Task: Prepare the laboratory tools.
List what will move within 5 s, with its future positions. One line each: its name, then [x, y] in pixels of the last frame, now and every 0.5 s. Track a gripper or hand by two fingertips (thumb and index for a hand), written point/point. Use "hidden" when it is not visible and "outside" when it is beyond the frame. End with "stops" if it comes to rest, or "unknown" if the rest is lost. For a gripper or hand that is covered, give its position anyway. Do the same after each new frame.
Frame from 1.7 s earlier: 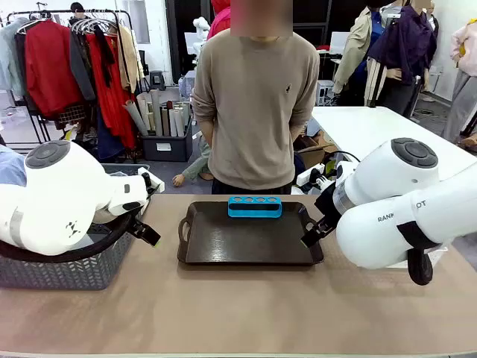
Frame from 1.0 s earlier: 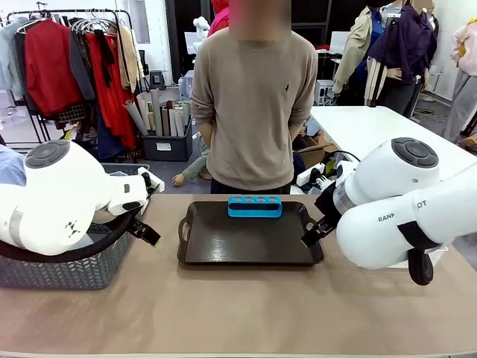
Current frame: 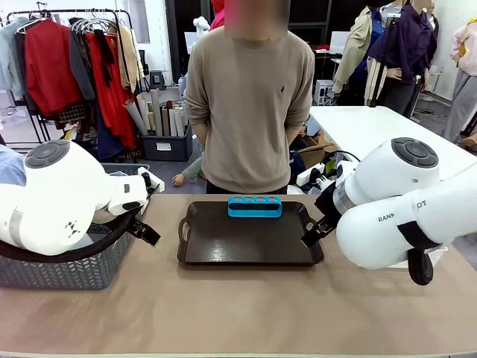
human hand on the right: outside outside outside [288, 198]/[292, 207] [289, 199]/[293, 207] [290, 199]/[294, 207] [290, 199]/[294, 207] [291, 199]/[294, 207] [291, 199]/[294, 207] [299, 198]/[303, 207] [319, 186]/[325, 194]
robot's left gripper: [156, 244]/[132, 229] [159, 241]/[136, 225] [164, 220]/[145, 205] [152, 192]/[137, 176] [152, 186]/[136, 170] [152, 177]/[137, 160] [145, 137]/[134, 123] [134, 106]/[124, 93] [137, 94]/[126, 83] [134, 86]/[123, 74] [131, 86]/[121, 74]
robot's right gripper: [329, 226]/[306, 244] [317, 228]/[294, 245] [295, 207]/[272, 222] [310, 168]/[289, 179] [317, 158]/[295, 170] [310, 152]/[289, 162] [312, 109]/[295, 114] [338, 86]/[323, 88] [354, 70]/[340, 71] [365, 68]/[350, 69] [367, 65]/[352, 66]

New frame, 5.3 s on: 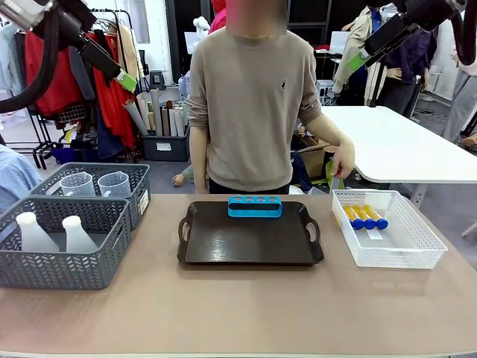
yellow test tube with blue cap: [375, 216] [375, 216] [380, 211] [313, 126] [262, 55] [245, 15] [249, 19] [253, 24] [260, 69] [267, 141] [274, 198]
human hand on the right: [332, 174]/[338, 178] [378, 215]/[391, 223] [379, 212]/[394, 219] [317, 113]/[326, 114] [262, 42]/[262, 30] [250, 1]/[245, 0] [254, 4]/[249, 0] [258, 8]/[252, 0] [263, 53]/[259, 47] [268, 126]/[268, 125] [272, 183]/[275, 188]
human hand on the left: [208, 199]/[204, 209] [207, 198]/[203, 208] [206, 198]/[202, 207] [204, 199]/[201, 209] [205, 200]/[201, 210] [205, 200]/[201, 210] [204, 200]/[200, 210] [202, 200]/[199, 210] [201, 200]/[197, 210] [198, 199]/[195, 210] [196, 199]/[192, 210]
robot's left gripper: [132, 87]/[121, 74] [132, 87]/[121, 74] [132, 87]/[121, 74] [116, 85]/[102, 71] [94, 100]/[75, 83] [95, 101]/[76, 84] [81, 126]/[53, 115] [65, 150]/[33, 144] [63, 156]/[32, 150] [64, 164]/[33, 159] [73, 184]/[43, 182]

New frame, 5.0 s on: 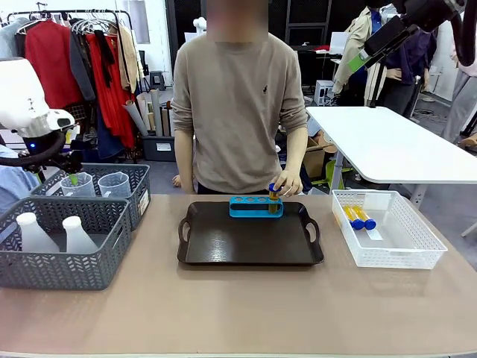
yellow test tube with blue cap: [364, 217] [364, 217] [364, 217] [342, 187] [320, 157] [291, 103] [258, 33] [244, 2] hidden [250, 4] [253, 67]
clear plastic measuring cup: [78, 191] [78, 191] [78, 191] [78, 191] [78, 190] [79, 177] [80, 154] [82, 132] [83, 111] [86, 108] [96, 87]
human hand on the right: [272, 183]/[275, 188] [277, 169]/[297, 175] [353, 199]/[367, 204] [334, 170]/[346, 175] [314, 141]/[325, 147] [290, 91]/[296, 95] [263, 26]/[260, 27] [252, 0]/[245, 0] outside outside [258, 55]/[255, 44]
human hand on the left: [196, 199]/[192, 210] [192, 200]/[189, 210] [195, 199]/[192, 210] [199, 199]/[195, 209] [202, 199]/[198, 209] [203, 200]/[200, 209] [203, 200]/[200, 210] [204, 201]/[200, 211] stops
robot's left gripper: [73, 184]/[43, 182] [78, 194]/[50, 192] [80, 198]/[53, 196] [79, 200]/[56, 197] [74, 201]/[63, 200] [70, 198]/[65, 197] [67, 172]/[63, 171] [73, 131]/[69, 129] [67, 109]/[63, 107] [70, 112]/[66, 110] [77, 83]/[74, 81]

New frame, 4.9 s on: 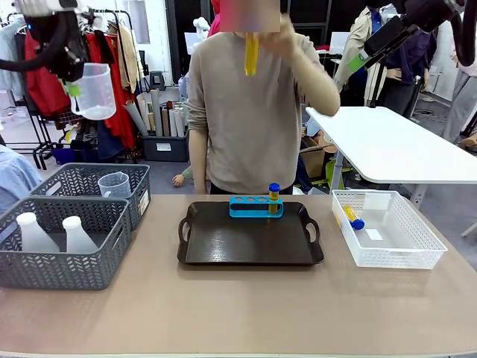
yellow test tube with blue cap: [252, 48] [257, 143] [261, 186] [263, 196] stops
clear plastic measuring cup: [92, 92] [113, 68] [128, 61] [141, 66] [154, 78] [200, 132] [231, 157] [240, 163] [258, 197] [269, 220] [276, 223]
human hand on the right: [258, 37]/[254, 23] [258, 128]/[260, 126] [259, 171]/[263, 174] [259, 180]/[264, 185] [270, 160]/[289, 170] [290, 187]/[301, 193] [287, 193]/[294, 200] [302, 193]/[309, 197] [312, 178]/[321, 185] [345, 200]/[357, 205] [354, 215]/[366, 221]
human hand on the left: [207, 202]/[203, 212] [208, 202]/[204, 211] [207, 201]/[204, 211] [207, 200]/[203, 210] [200, 199]/[196, 209] [192, 201]/[188, 211] [192, 201]/[188, 211] [203, 200]/[200, 209] stops
robot's left gripper: [76, 91]/[72, 90] [88, 61]/[85, 59] [118, 65]/[117, 63] [119, 65]/[118, 63] [128, 75]/[127, 74] [177, 127]/[177, 126] [213, 154]/[213, 152] [222, 163]/[222, 161] [238, 194]/[238, 191] [252, 220]/[253, 217] [258, 220]/[259, 217]

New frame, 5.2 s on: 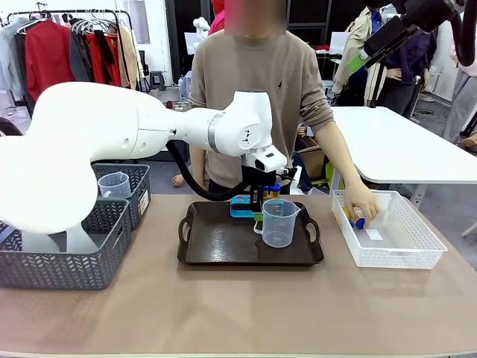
yellow test tube with blue cap: [354, 217] [363, 203] [361, 172] [336, 131] [300, 81] [264, 31] hidden hidden hidden [254, 6] [256, 103]
human hand on the right: [354, 219]/[366, 226] [363, 196]/[379, 199] [365, 164]/[380, 164] [340, 123]/[349, 119] [303, 73]/[305, 62] [266, 20]/[265, 7] outside outside outside [261, 0]/[255, 0] [261, 96]/[259, 92]
robot's left gripper: [260, 220]/[261, 217] [262, 222]/[265, 210] [258, 208]/[262, 191] [257, 191]/[261, 174] [257, 195]/[261, 177] [247, 146]/[245, 126] [205, 97]/[195, 74] [149, 76]/[130, 52] [146, 77]/[126, 53] [132, 74]/[108, 52] [70, 98]/[34, 85]

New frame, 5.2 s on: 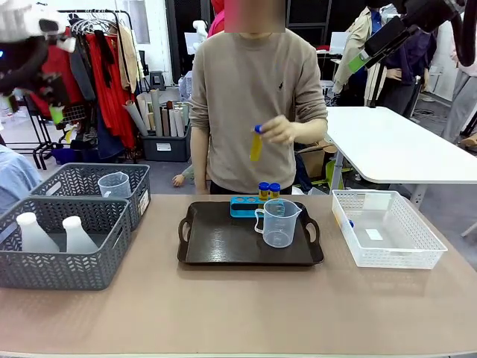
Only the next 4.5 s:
yellow test tube with blue cap: [256, 142] [255, 161] [253, 179] [252, 198] stops
yellow test tube with blue cap: [344, 219] [344, 219] [344, 219] [344, 219] [344, 219] [344, 219] [344, 219] [344, 219] [349, 213] [356, 205]
human hand on the right: [262, 135]/[260, 128] [256, 151]/[258, 147] [251, 167]/[256, 167] [246, 183]/[253, 186] [265, 183]/[272, 187] [284, 183]/[290, 188] [311, 194]/[317, 200] [340, 207]/[345, 215] [349, 205]/[357, 213] [353, 200]/[364, 206]
human hand on the left: [208, 199]/[204, 209] [207, 199]/[203, 209] [205, 199]/[202, 209] [204, 199]/[200, 209] [200, 199]/[196, 209] [195, 200]/[192, 210] [201, 197]/[198, 207] [210, 194]/[206, 204] stops
robot's left gripper: [55, 121]/[16, 112] [47, 153]/[7, 149] [45, 153]/[5, 149] [38, 165]/outside [41, 196]/[3, 199] [44, 216]/[7, 218] [45, 222]/[8, 224] [43, 222]/[9, 224] [36, 224]/[19, 225] [36, 223]/[19, 224]

